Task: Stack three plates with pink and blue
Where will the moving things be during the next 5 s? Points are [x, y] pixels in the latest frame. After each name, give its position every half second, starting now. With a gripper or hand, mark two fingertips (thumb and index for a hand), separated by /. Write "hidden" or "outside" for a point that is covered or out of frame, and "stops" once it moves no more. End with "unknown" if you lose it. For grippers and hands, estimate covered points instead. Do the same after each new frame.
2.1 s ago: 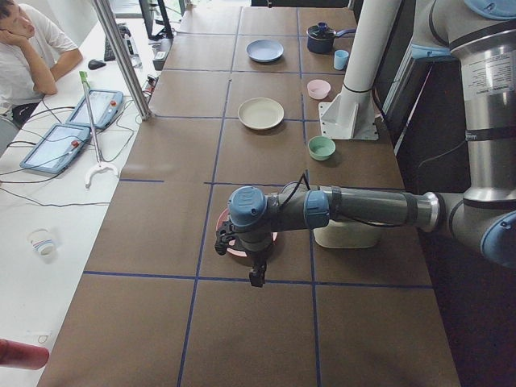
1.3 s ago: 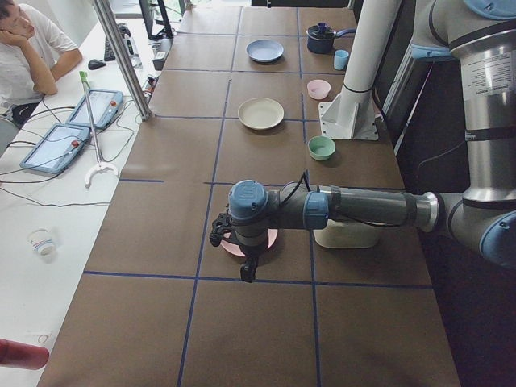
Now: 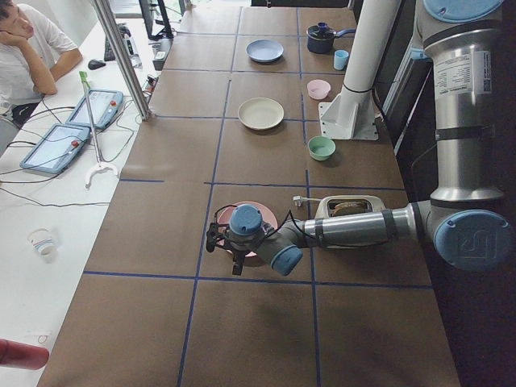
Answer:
pink plate: [247, 229] [248, 229] [246, 218] [238, 184] [235, 149] [243, 117] [257, 108] [259, 110] stops
robot's left gripper: [237, 269]/[241, 244] [243, 267]/[246, 243] [245, 255]/[246, 249] [245, 226]/[245, 224] [232, 170]/[232, 168] [244, 135]/[244, 134] [255, 123]/[255, 122] [259, 124]/[259, 123] [264, 130]/[263, 123] [247, 143]/[248, 125] [222, 178]/[231, 160]

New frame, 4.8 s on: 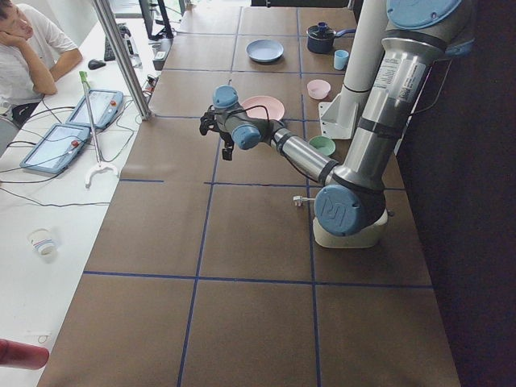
robot's left gripper: [231, 160]/[236, 141] [222, 215]/[233, 194] [257, 273]/[264, 245] [273, 287]/[278, 257] stops

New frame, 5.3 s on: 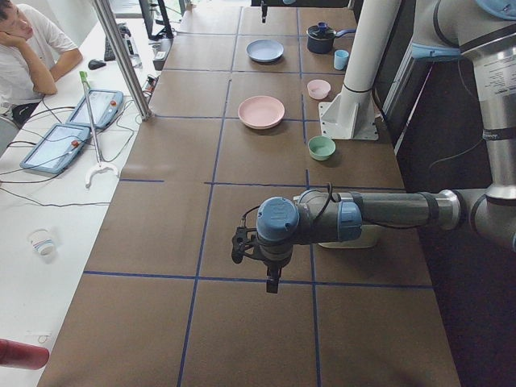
blue plate: [264, 50] [264, 50] [264, 50] [263, 50] [257, 51] [251, 51] [252, 63] [257, 81] [262, 99] [264, 107] [262, 109]
person's hand: [6, 35]/[1, 31] [6, 35]/[1, 31] [6, 35]/[1, 31] [6, 35]/[1, 31] [6, 35]/[1, 31] [6, 35]/[1, 31] [6, 35]/[1, 30] [6, 34]/[1, 30] [6, 34]/[1, 30] [9, 34]/[5, 28] [14, 34]/[14, 26]
robot's right gripper: [266, 31]/[266, 26] [267, 41]/[267, 38] [267, 48]/[267, 44] [266, 49]/[266, 48] [266, 49]/[266, 48] [255, 47]/[255, 47] [248, 58]/[249, 58] [259, 81]/[260, 81] [269, 94]/[269, 93] [265, 93]/[268, 91] [255, 82]/[259, 76]

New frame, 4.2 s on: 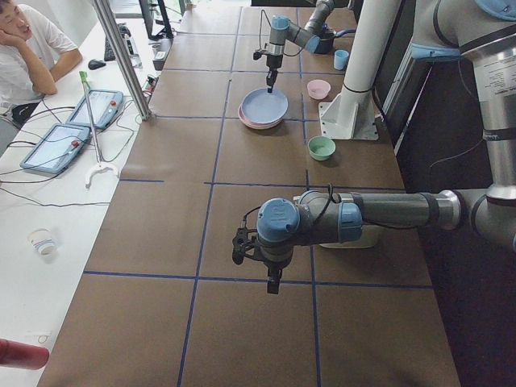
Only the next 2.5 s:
person's hand: [6, 34]/[1, 30] [11, 34]/[9, 27] [16, 34]/[17, 25] [18, 36]/[20, 26] [34, 40]/[38, 35] [50, 45]/[56, 44]
robot's right gripper: [269, 94]/[269, 94] [260, 89]/[264, 85] [250, 74]/[254, 67] [244, 45]/[244, 38] [260, 19]/[257, 13] [273, 12]/[270, 6]

